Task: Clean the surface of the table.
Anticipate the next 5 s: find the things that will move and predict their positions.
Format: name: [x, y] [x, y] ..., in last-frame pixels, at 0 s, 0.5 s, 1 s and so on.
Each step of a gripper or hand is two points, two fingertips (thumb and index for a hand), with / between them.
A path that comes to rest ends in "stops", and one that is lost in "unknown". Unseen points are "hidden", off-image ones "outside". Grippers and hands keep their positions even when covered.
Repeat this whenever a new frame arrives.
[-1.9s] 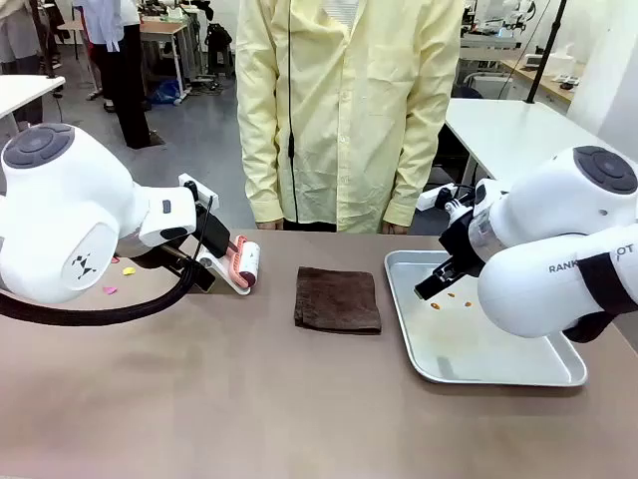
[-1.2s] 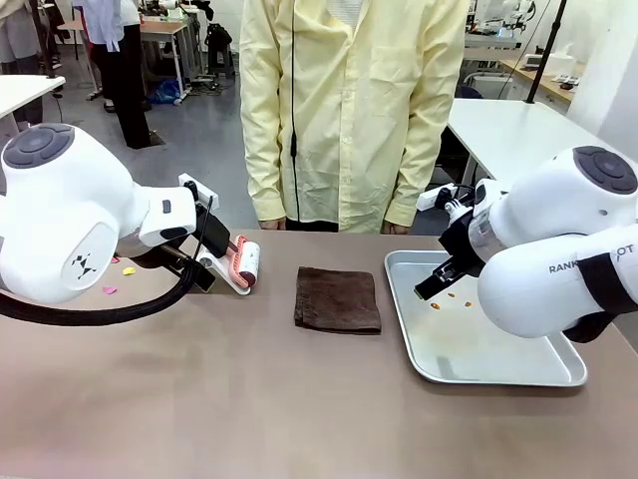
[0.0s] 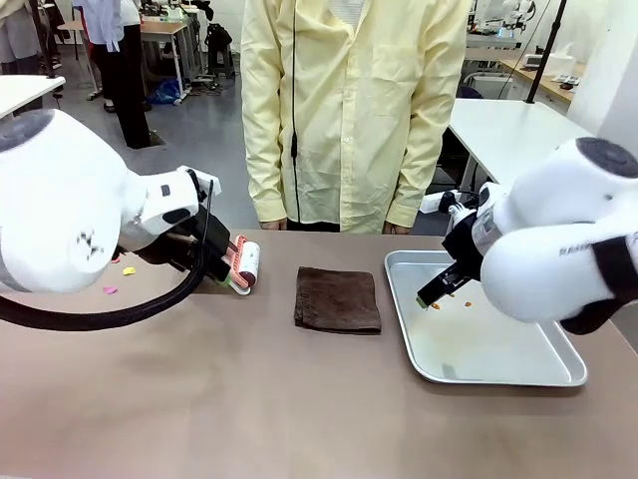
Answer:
robot's left gripper: [225, 284]/[188, 268] [194, 256]/[154, 272] [88, 150]/[67, 191] [16, 175]/[2, 222] [10, 189]/outside [11, 186]/outside [109, 156]/[84, 191] [166, 177]/[134, 202] [184, 192]/[155, 217] [196, 199]/[167, 223] [193, 199]/[164, 223]
robot's right gripper: [454, 282]/[420, 301] [475, 273]/[442, 252] [559, 219]/[555, 167] outside outside outside [562, 239]/[536, 215] [438, 241]/[402, 233] [387, 280]/[350, 268] [377, 284]/[340, 272] [379, 285]/[341, 274]

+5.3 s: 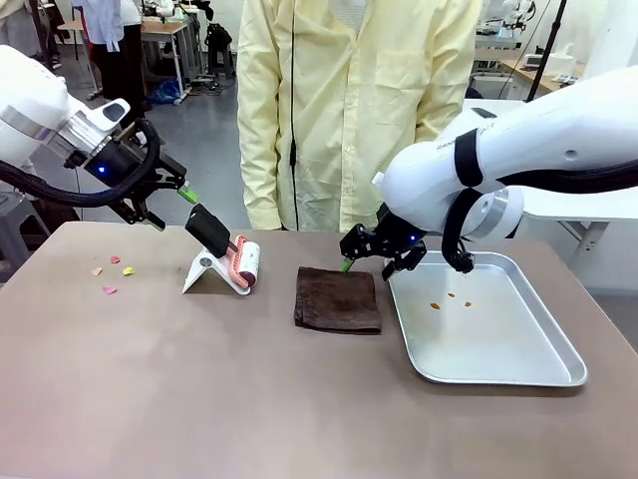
pink lint roller with black handle: [227, 247] [227, 247] [227, 247] [227, 247] [227, 247] [231, 245] [233, 243] [235, 237] [221, 216] [164, 200] [86, 246]
brown cloth: [337, 300] [337, 300] [337, 300] [337, 300] [337, 300] [338, 300] [337, 300] [331, 298] [328, 284] [374, 285] [466, 273]
robot's left gripper: [196, 203]/[166, 227] [208, 208]/[179, 232] [218, 207]/[191, 231] [219, 206]/[191, 230] [219, 217]/[207, 227] [216, 227]/[215, 228] [218, 224]/[211, 230] [220, 222]/[213, 228] [213, 200]/[207, 207] [136, 183]/[136, 193] [45, 238]/[49, 248]
robot's right gripper: [382, 279]/[344, 269] [380, 283]/[342, 274] [377, 292]/[337, 284] [375, 302]/[335, 293] [375, 304]/[336, 296] [356, 301]/[355, 301] [353, 300]/[349, 299] [349, 300]/[345, 299] [329, 267]/[326, 265] [365, 261]/[364, 258] [464, 253]/[465, 250]

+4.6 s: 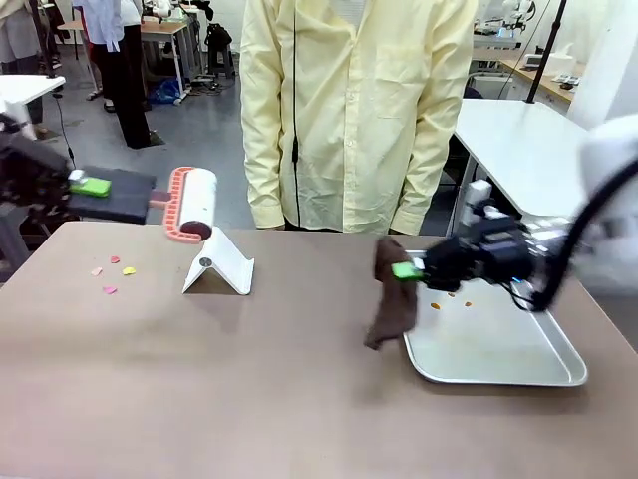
pink lint roller with black handle: [148, 201] [71, 257] [42, 288] [43, 290] [43, 291] [44, 292] [44, 292] [44, 292] [44, 292] [43, 293] [36, 281]
brown cloth: [394, 293] [484, 267] [568, 306] [571, 310] [573, 314] stops
hand on the left: outside outside outside outside outside outside [284, 184]/[282, 194] [213, 195]/[181, 206] [196, 198]/[156, 209] stops
robot's left gripper: [116, 189]/[118, 199] [25, 251]/[30, 262] outside outside outside outside outside outside outside outside outside
robot's right gripper: [385, 272]/[384, 269] [484, 250]/[485, 247] [571, 286]/[573, 283] [588, 300]/[591, 297] stops

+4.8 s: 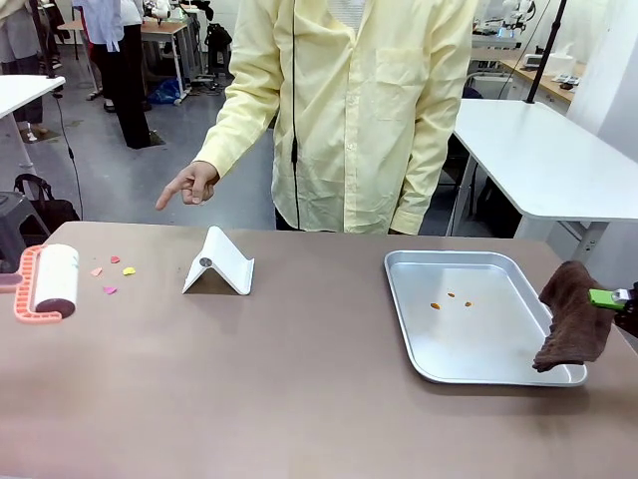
pink lint roller with black handle: [37, 283] [35, 277] [33, 270] [35, 272] [42, 273] [49, 271] [72, 264] [100, 258] [122, 248] [119, 237] [78, 231]
red paper scrap: [115, 259] [115, 259] [115, 259] [115, 259] [115, 259] [115, 259] [115, 259] hidden [152, 235] [154, 225] [126, 207]
yellow paper scrap: [129, 270] [129, 270] [129, 270] [129, 270] [129, 270] [129, 270] [129, 270] hidden [149, 246] [152, 234] [120, 222]
magenta paper scrap: [110, 290] [110, 290] [110, 290] [110, 290] [110, 290] [110, 290] hidden [131, 269] [166, 263] [166, 253] [138, 253]
hand on the left: [196, 199]/[158, 209] [197, 197]/[159, 207] [197, 195]/[160, 206] [198, 195]/[162, 206] [201, 197]/[168, 209] [206, 200]/[178, 214] [254, 231]/[244, 241] outside outside outside outside
hand on the right: outside outside [389, 241]/[395, 252] [387, 240]/[393, 252] [381, 239]/[387, 251] [373, 239]/[379, 251] [373, 239]/[378, 251] [380, 238]/[385, 250] outside outside outside
robot's left gripper: outside outside outside outside [5, 261]/outside [17, 260]/[12, 270] [41, 254]/[35, 263] [73, 245]/[68, 254] [103, 234]/[98, 243] [102, 225]/[97, 233] [50, 206]/[48, 216]

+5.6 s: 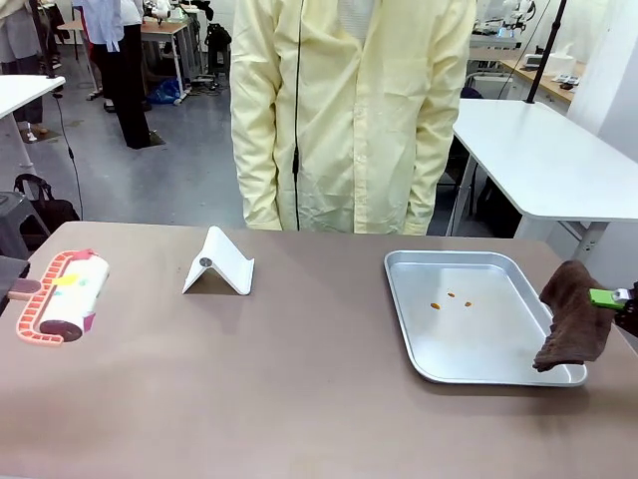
brown cloth: [575, 317] [575, 317] [575, 317] [575, 317] [575, 317] [566, 305] [550, 284] [535, 285] [514, 303] [487, 305] [465, 310]
magenta paper scrap: [89, 322] [92, 323] [92, 323] [92, 323] [92, 323] [94, 325] [99, 328] stops
robot's right gripper: [586, 300]/[588, 297] [586, 300]/[588, 297] [586, 300]/[588, 297] [586, 300]/[588, 297] [586, 300]/[588, 297] [586, 300]/[588, 297] [565, 282]/[567, 279] [541, 263]/[539, 261] [518, 288]/[516, 287] [472, 291]/[470, 289] [439, 298]/[437, 296]

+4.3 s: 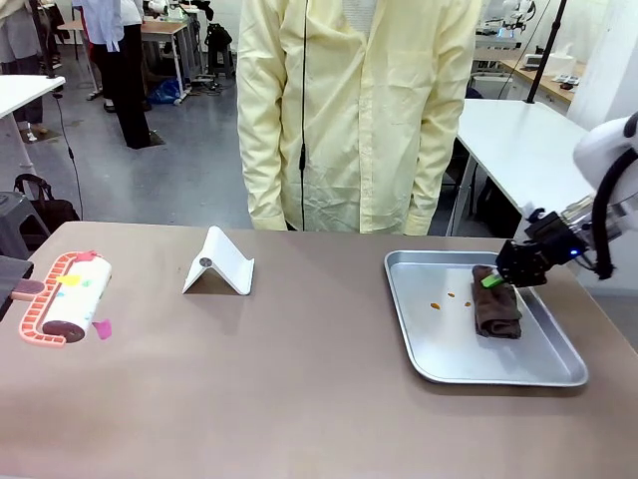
pink lint roller with black handle: [54, 295] [54, 295] [54, 295] [54, 295] [54, 295] [54, 295] [54, 295] [54, 295] [54, 295] [54, 295] [59, 277]
brown cloth: [495, 303] [474, 308] [452, 313] [443, 313] [465, 303] [487, 300] [519, 295] [551, 290] [563, 290] [562, 290] [553, 278]
red paper scrap: [86, 255] [86, 255] [86, 255] [86, 255] [86, 255] [86, 255] [86, 255] [86, 255] [86, 255] [86, 255] [99, 241]
yellow paper scrap: [69, 280] [69, 280] [69, 280] [69, 280] [69, 280] [69, 280] [69, 280] [69, 280] [69, 280] [69, 280] [85, 264]
magenta paper scrap: [103, 328] [100, 330] [98, 331] [96, 332] [96, 332] [96, 332] [96, 332] [96, 332] [96, 332] [96, 332] [108, 316]
robot's right gripper: [491, 288]/[489, 286] [450, 296]/[449, 294] [420, 311]/[418, 309] [427, 307]/[425, 306] [464, 293]/[463, 291] [480, 285]/[479, 282] [533, 260]/[536, 257] [577, 268]/[581, 265] stops

